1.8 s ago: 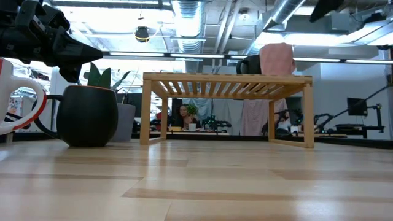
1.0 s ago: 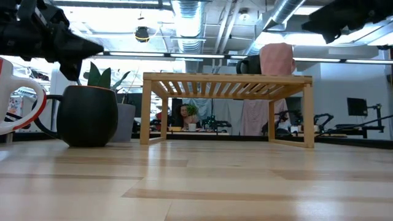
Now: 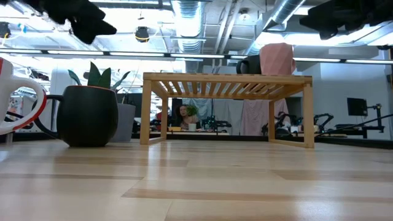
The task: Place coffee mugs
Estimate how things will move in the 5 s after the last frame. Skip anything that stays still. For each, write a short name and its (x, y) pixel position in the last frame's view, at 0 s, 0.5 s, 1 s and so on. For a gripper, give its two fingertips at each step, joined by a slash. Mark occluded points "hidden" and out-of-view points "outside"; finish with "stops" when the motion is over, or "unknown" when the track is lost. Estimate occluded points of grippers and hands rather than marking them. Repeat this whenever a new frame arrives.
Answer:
black mug with orange rim: (84, 116) (84, 116) (84, 116) (84, 116) (79, 116) (86, 87) (128, 25) (192, 42) (212, 59) (214, 62) (217, 64)
robot's left gripper: (116, 29)/(106, 17) (80, 56)/(71, 41) (83, 79)/(68, 74) (87, 81)/(73, 80) (84, 95)/(73, 96) (67, 89)/(67, 89) outside (200, 34)/(200, 34) (212, 53)/(212, 53) (213, 54)/(213, 54) (218, 52)/(218, 52)
robot's right gripper: (309, 14)/(300, 22) (310, 16)/(301, 25) (310, 17)/(301, 25) (310, 18)/(301, 27) (309, 21)/(300, 29) (303, 23)/(296, 31) stops

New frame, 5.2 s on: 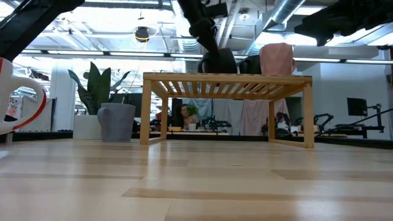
robot's left gripper: (218, 56)/(218, 56) (217, 59)/(216, 59) (217, 59)/(217, 59) (217, 58)/(216, 60) (218, 57)/(217, 59) (217, 54)/(216, 57) (217, 42)/(217, 46) (201, 4)/(202, 2) outside (149, 10)/(144, 3) (126, 56)/(123, 55)

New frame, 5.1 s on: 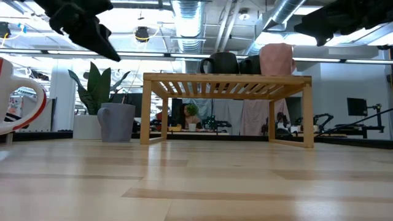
gray faceted mug: (117, 122) (117, 122) (117, 122) (117, 122) (110, 113) (109, 95) (116, 68) (132, 44) (173, 33) (215, 32) (227, 47)
robot's left gripper: (121, 59)/(118, 58) (113, 83)/(110, 84) (120, 101)/(118, 103) (118, 107)/(116, 109) (108, 104)/(108, 105) (115, 77)/(115, 77) (113, 57)/(113, 57) (127, 23)/(127, 23) (172, 12)/(172, 12) (216, 26)/(216, 26) (222, 33)/(222, 33)

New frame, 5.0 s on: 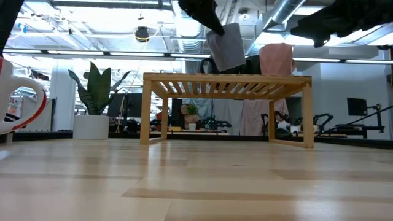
gray faceted mug: (227, 47) (230, 54) (231, 57) (231, 58) (231, 58) (231, 58) (231, 58) (231, 59) stops
robot's left gripper: (222, 33)/(222, 33) (226, 43)/(226, 43) (229, 41)/(228, 41) (231, 36)/(230, 38) (231, 10)/(231, 8) (231, 22)/(230, 18) (223, 41)/(223, 41) (222, 48)/(222, 48) (218, 46)/(218, 46) (182, 7)/(182, 7) (148, 1)/(148, 1)

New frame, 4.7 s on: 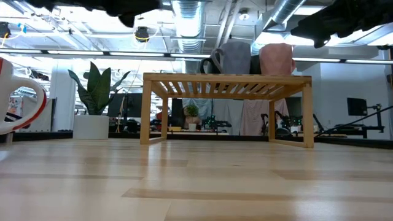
robot's left gripper: (160, 5)/(160, 5) (147, 4)/(147, 4) (147, 8)/(147, 8) (146, 8)/(146, 8) (146, 10)/(146, 10) (146, 10)/(146, 10) (146, 10)/(146, 10) (147, 11)/(147, 11) (149, 19)/(149, 19) (146, 17)/(146, 17) (134, 13)/(134, 13)
robot's right gripper: (299, 24)/(292, 32) (299, 22)/(292, 31) (298, 26)/(290, 35) (304, 15)/(295, 31) outside outside outside outside outside (293, 43)/(291, 45) (202, 11)/(202, 12)

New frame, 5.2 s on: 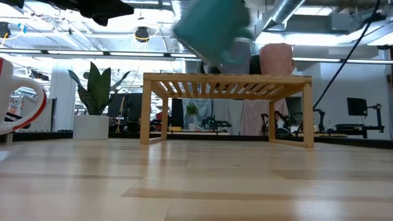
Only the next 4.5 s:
teal speckled mug: (213, 26) (210, 59) (207, 92) (204, 119) (204, 119) (204, 119) (204, 119) (203, 119) (189, 117) (157, 110)
robot's left gripper: (134, 10)/(134, 10) (142, 16)/(142, 16) (148, 15)/(148, 15) (147, 15)/(147, 15) (147, 20)/(146, 19) (160, 30)/(156, 23) (180, 60)/(182, 49) (175, 97)/(180, 90) (170, 113)/(175, 109) (163, 79)/(164, 79)
robot's right gripper: (210, 38)/(210, 39) (212, 108)/(212, 108) (198, 113)/(198, 113) (196, 113)/(195, 113) (209, 77)/(207, 82) (250, 59)/(247, 65) (272, 44)/(276, 42) (272, 49)/(278, 45) stops

